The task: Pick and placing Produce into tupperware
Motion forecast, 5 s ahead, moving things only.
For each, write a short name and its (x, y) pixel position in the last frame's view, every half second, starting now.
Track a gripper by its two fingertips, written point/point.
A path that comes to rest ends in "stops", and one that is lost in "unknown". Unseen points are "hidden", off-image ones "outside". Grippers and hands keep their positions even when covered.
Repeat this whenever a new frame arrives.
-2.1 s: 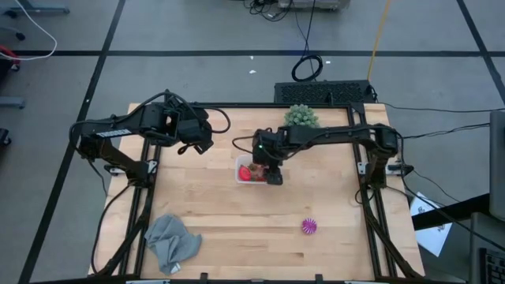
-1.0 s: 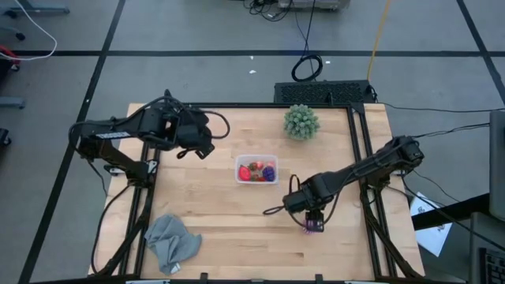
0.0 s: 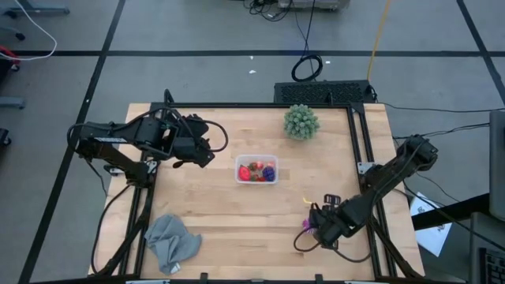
robot's right gripper: (323, 229)/(324, 220) (324, 234)/(326, 225) (323, 236)/(325, 227) (321, 239)/(323, 230) (318, 232)/(319, 224) (321, 234)/(322, 226) (319, 236)/(320, 227) (318, 237)/(318, 227) (318, 237)/(319, 225) (314, 238)/(315, 222) (310, 238)/(311, 223)

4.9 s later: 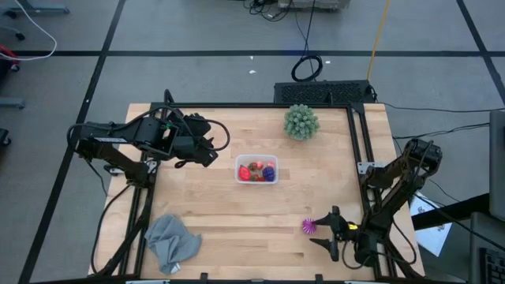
purple striped toy onion: (309, 226) (310, 225) (309, 224) (309, 222) (309, 222) (305, 215) (297, 200) (283, 173) (265, 160) (259, 163) (258, 167)
robot's right gripper: (310, 239)/(312, 224) (309, 232)/(312, 218) (310, 231)/(313, 217) (308, 229)/(311, 216) (308, 228)/(311, 216) (308, 228)/(310, 216) (297, 209)/(298, 196) (283, 178)/(285, 165) (264, 164)/(266, 151) (257, 168)/(259, 155) (257, 172)/(259, 159)

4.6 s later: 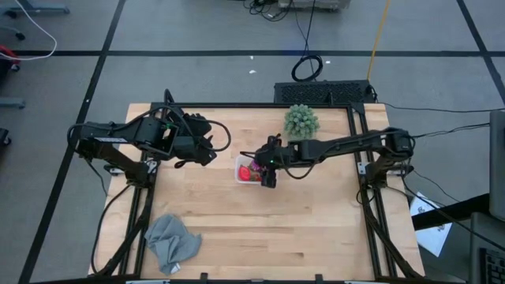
robot's left gripper: (201, 121)/(212, 135) (201, 121)/(212, 135) (201, 121)/(212, 135) (201, 120)/(212, 135) (201, 120)/(212, 135) (201, 119)/(212, 133) (199, 118)/(209, 133) (187, 132)/(195, 149) (187, 161)/(191, 178) (203, 172)/(206, 187) (210, 159)/(212, 173)
robot's right gripper: (257, 169)/(259, 156) (256, 172)/(258, 160) (258, 173)/(260, 161) (256, 173)/(258, 161) (256, 174)/(258, 160) (254, 175)/(255, 160) (275, 168)/(278, 150) (313, 173)/(313, 155) (323, 187)/(321, 170) (317, 192)/(315, 176) (310, 176)/(311, 162)

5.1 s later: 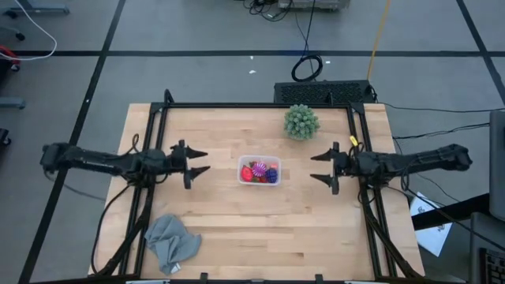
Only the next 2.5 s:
robot's left gripper: (209, 156)/(211, 169) (202, 149)/(203, 163) (199, 158)/(198, 172) stops
robot's right gripper: (311, 173)/(312, 158) (322, 165)/(323, 150) (321, 165)/(321, 150) (317, 171)/(317, 155) (317, 174)/(315, 160) (317, 174)/(315, 160)

